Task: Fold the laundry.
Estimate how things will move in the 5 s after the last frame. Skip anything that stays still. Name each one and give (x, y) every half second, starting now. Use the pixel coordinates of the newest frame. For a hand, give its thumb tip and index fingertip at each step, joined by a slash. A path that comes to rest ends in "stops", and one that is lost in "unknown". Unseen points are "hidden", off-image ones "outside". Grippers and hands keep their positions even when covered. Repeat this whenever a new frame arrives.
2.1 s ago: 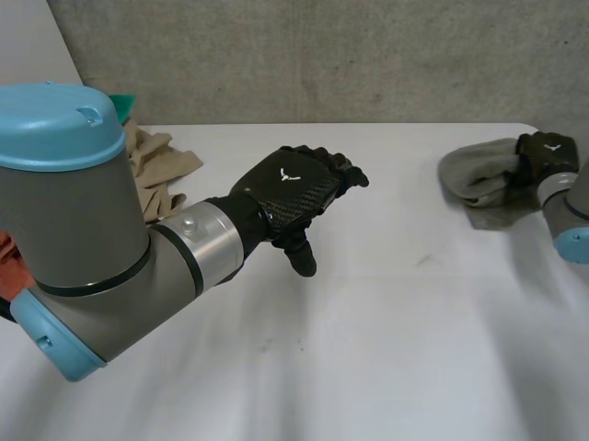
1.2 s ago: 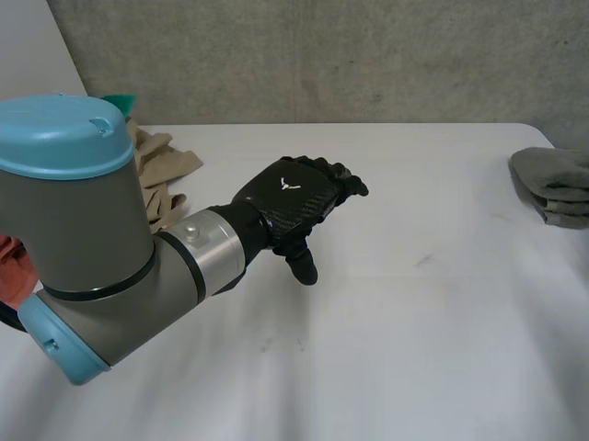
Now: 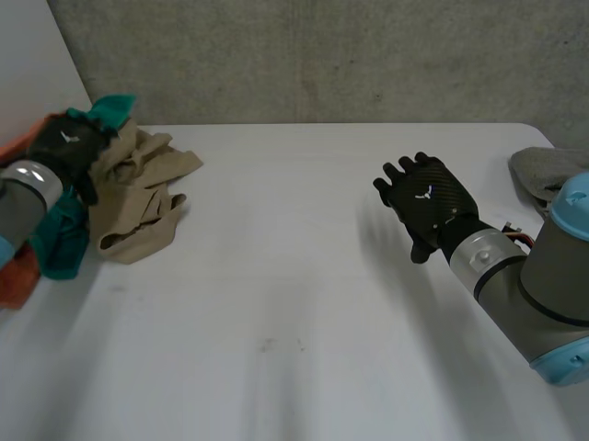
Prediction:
khaki shorts: (140, 193) (140, 193) (138, 189) (186, 186) (295, 270) (290, 275) (293, 281) (314, 284) (344, 289) (346, 300) (339, 296)
orange towel: (28, 213) (28, 213) (28, 213) (32, 212) (48, 208) stops
green towel: (72, 182) (72, 182) (73, 182) (81, 191) (96, 208) stops
left robot hand: (91, 201)/(114, 134) (110, 213)/(137, 149) (135, 212)/(147, 176) (206, 146)/(217, 93) (309, 242)/(329, 147) (171, 240)/(192, 171) (181, 247)/(199, 181) (181, 241)/(198, 173) (188, 243)/(206, 171) (224, 284)/(246, 209) (259, 337)/(275, 269)
right robot hand: (418, 259)/(377, 183) (414, 273)/(375, 199) (413, 279)/(374, 206) (426, 260)/(389, 186) (450, 240)/(416, 163) (422, 252)/(380, 175) (341, 227)/(309, 172) (362, 291)/(328, 249) (447, 348)/(395, 298) (465, 255)/(399, 174) (407, 231)/(356, 177)

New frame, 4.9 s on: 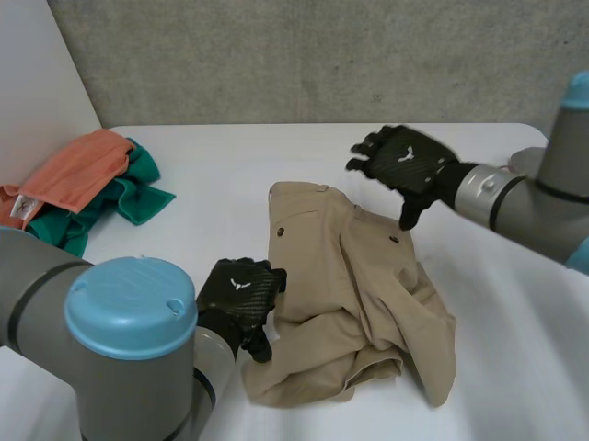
khaki shorts: (346, 300) (310, 281) (282, 266) (243, 257) (238, 258) (234, 258) (278, 243) (294, 269) (300, 285) (311, 254) (293, 177)
left robot hand: (264, 357)/(282, 286) (237, 258)/(248, 204) (215, 175)/(223, 133) (167, 170)/(170, 122) (172, 270)/(175, 198) (174, 345)/(175, 296) (176, 252)/(183, 225) (181, 198)/(187, 171) (205, 260)/(225, 190) (196, 231)/(212, 183) (140, 91)/(157, 65)
right robot hand: (405, 226)/(350, 166) (414, 250)/(380, 217) (437, 317)/(377, 261) (401, 273)/(362, 223) (356, 255)/(325, 214) (364, 213)/(337, 180) (431, 191)/(408, 164) (462, 220)/(431, 186) (419, 235)/(390, 199) (433, 218)/(404, 181) (492, 105)/(466, 63)

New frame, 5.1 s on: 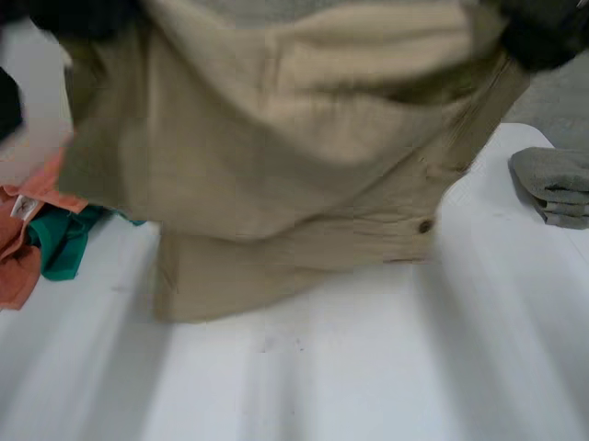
khaki shorts: (281, 147) (310, 180) (332, 226) (333, 232) (333, 230) (332, 224) (341, 223) (354, 215) (341, 100) (335, 224) (344, 283)
left robot hand: (115, 29)/(133, 7) outside (240, 128)/(246, 37) (248, 277)/(266, 206) (253, 359)/(271, 293) (257, 315)/(269, 261) (243, 276)/(258, 240) (219, 290)/(248, 244) outside (221, 283)/(243, 234) (225, 344)/(250, 311)
right robot hand: (517, 53)/(492, 9) (502, 67)/(479, 32) (438, 163)/(411, 97) (469, 258)/(432, 198) (455, 282)/(427, 252) (454, 264)/(433, 238) (471, 264)/(446, 237) (492, 241)/(460, 212) (487, 68)/(474, 41) (445, 267)/(415, 229) (474, 329)/(441, 300)

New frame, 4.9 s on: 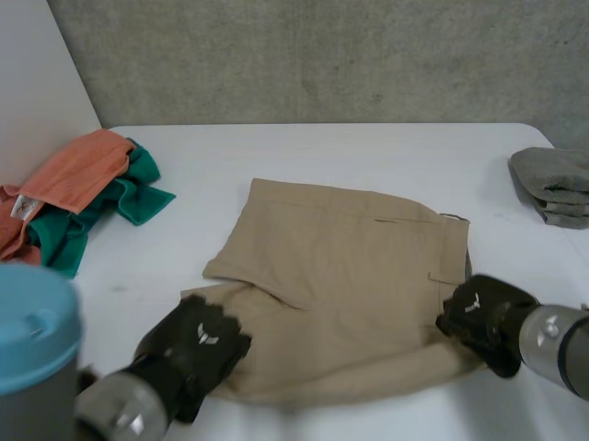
khaki shorts: (341, 296) (357, 233) (355, 235) (367, 241) (379, 246) (345, 248) (331, 249) (331, 251) (331, 255) (327, 255) (318, 241)
left robot hand: (214, 384)/(242, 352) (272, 182)/(283, 150) (268, 180)/(286, 106) (260, 206)/(281, 125) (252, 232)/(275, 145) (235, 195)/(250, 102) (272, 228)/(287, 146) (295, 241)/(323, 160) (283, 209)/(330, 115) (288, 237)/(352, 139) (290, 244)/(356, 145)
right robot hand: (480, 356)/(443, 329) (450, 217)/(433, 186) (464, 199)/(447, 128) (476, 210)/(454, 157) (488, 220)/(461, 186) (369, 217)/(341, 144) (349, 235)/(324, 163) (377, 244)/(352, 175) (392, 237)/(364, 156) (366, 294)/(334, 214) (353, 260)/(330, 211)

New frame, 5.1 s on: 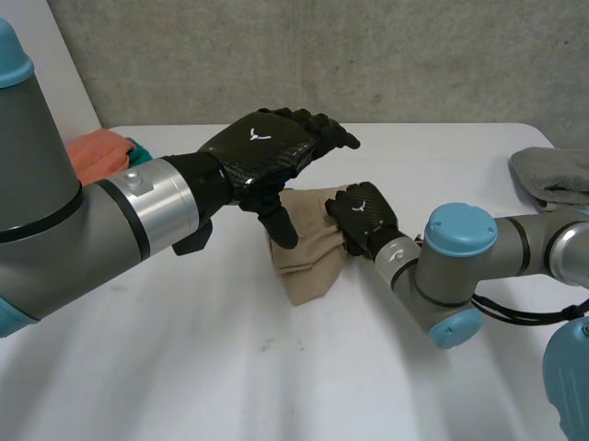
khaki shorts: (317, 237) (433, 145) (536, 131) (550, 175) (554, 182) stops
orange towel: (48, 208) (48, 208) (48, 208) (48, 208) (48, 208) (48, 208) (50, 207) (96, 229) (171, 267) (236, 297) (255, 296)
left robot hand: (290, 244)/(356, 145) (289, 248)/(356, 150) (290, 257)/(354, 160) (291, 257)/(352, 162) (291, 246)/(354, 148) (192, 182)/(226, 87) (90, 178)/(105, 122) (135, 195)/(155, 144) (250, 186)/(276, 104) (314, 197)/(345, 94) (175, 289)/(205, 202)
right robot hand: (351, 249)/(330, 208) (479, 145)/(462, 104) (582, 112)/(571, 70) outside outside (424, 211)/(393, 128) (423, 252)/(386, 175) (430, 271)/(394, 197) (442, 258)/(414, 182) (449, 256)/(424, 179) (433, 298)/(394, 221)

